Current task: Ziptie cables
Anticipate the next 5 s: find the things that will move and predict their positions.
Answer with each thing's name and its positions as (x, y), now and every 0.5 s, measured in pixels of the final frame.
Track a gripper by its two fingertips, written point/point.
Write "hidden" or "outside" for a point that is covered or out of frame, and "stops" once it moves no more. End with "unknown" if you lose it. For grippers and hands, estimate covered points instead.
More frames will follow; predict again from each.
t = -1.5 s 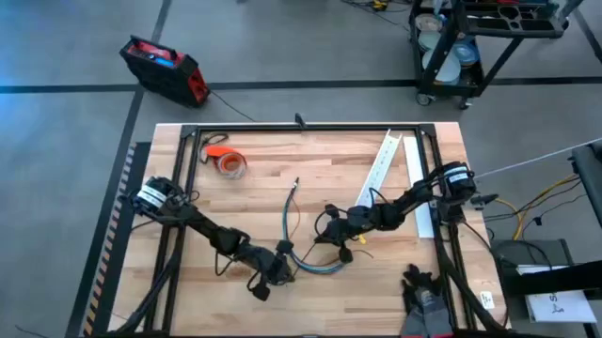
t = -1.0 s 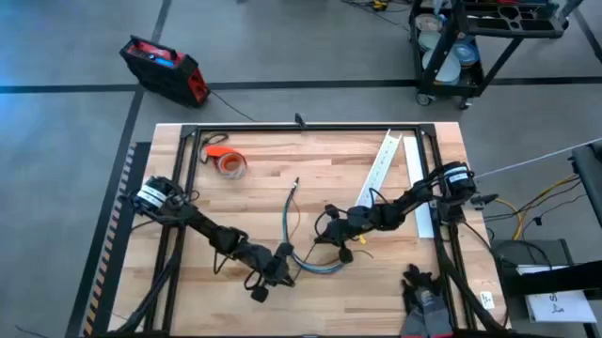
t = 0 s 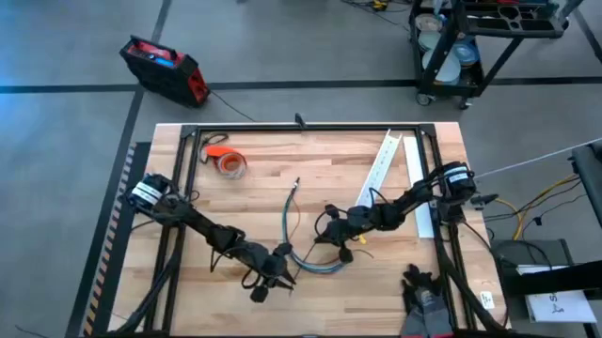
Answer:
black zip tie: (303, 260) (302, 258) (301, 255) (298, 252) (295, 250) stops
left gripper: (296, 283)/(293, 289) (296, 279)/(293, 284) (295, 275)/(293, 279) (293, 270)/(291, 273) (289, 265)/(288, 268) (289, 255)/(287, 258) stops

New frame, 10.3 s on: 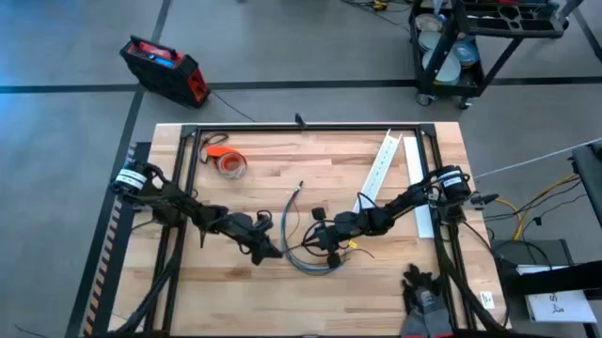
left gripper: (283, 255)/(281, 257) (284, 253)/(282, 255) (285, 252)/(283, 253) (290, 252)/(288, 254) (290, 256)/(288, 259) (290, 254)/(288, 256) (293, 252)/(291, 254) (295, 250)/(293, 253) (301, 251)/(298, 254) stops

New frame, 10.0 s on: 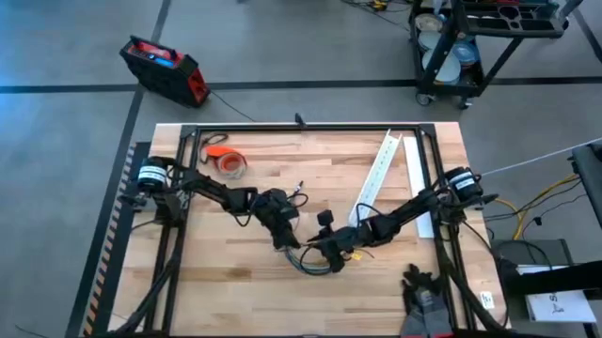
black zip tie: (293, 247) (293, 247) (298, 249) (311, 256) (316, 259) (316, 261) (316, 260) stops
left gripper: (301, 247)/(298, 249) (301, 247)/(298, 249) (303, 250)/(300, 252) (309, 257)/(305, 261) (323, 255)/(318, 269) (319, 266)/(317, 279) (320, 258)/(321, 271) (319, 256)/(321, 266) stops
right gripper: (307, 240)/(309, 247) (307, 243)/(309, 246) (309, 246)/(311, 249) (317, 254)/(319, 256) (320, 259)/(322, 262) (321, 259)/(323, 261) (320, 257)/(322, 260) (320, 257)/(322, 260) (320, 257)/(322, 260) (324, 256)/(326, 258) (328, 254)/(329, 257)

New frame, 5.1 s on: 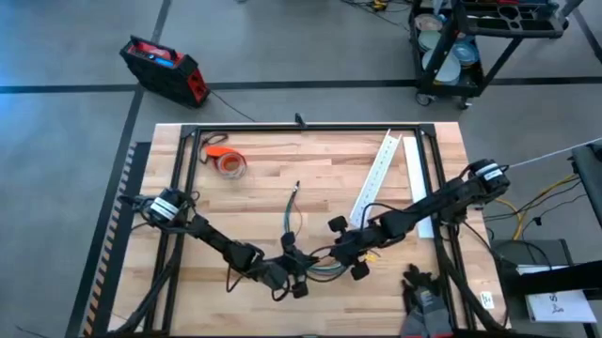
black zip tie: (321, 258) (324, 254) (328, 252) (330, 258) (317, 262) (316, 261) (318, 259) (322, 258) (317, 263) (307, 267) (306, 266)
left gripper: (318, 259)/(319, 262) (317, 259)/(318, 261) (317, 259)/(318, 262) (315, 262)/(316, 265) (314, 262)/(315, 265) (315, 260)/(316, 262) (315, 260)/(316, 263) (311, 266)/(312, 269) stops
right gripper: (328, 253)/(330, 256) (337, 244)/(338, 246) (343, 236)/(345, 240) (334, 241)/(337, 251) (315, 253)/(317, 263) (317, 255)/(319, 261) (324, 253)/(325, 256) (332, 249)/(333, 252) (324, 254)/(326, 259) (309, 261)/(311, 269) (310, 260)/(312, 264)

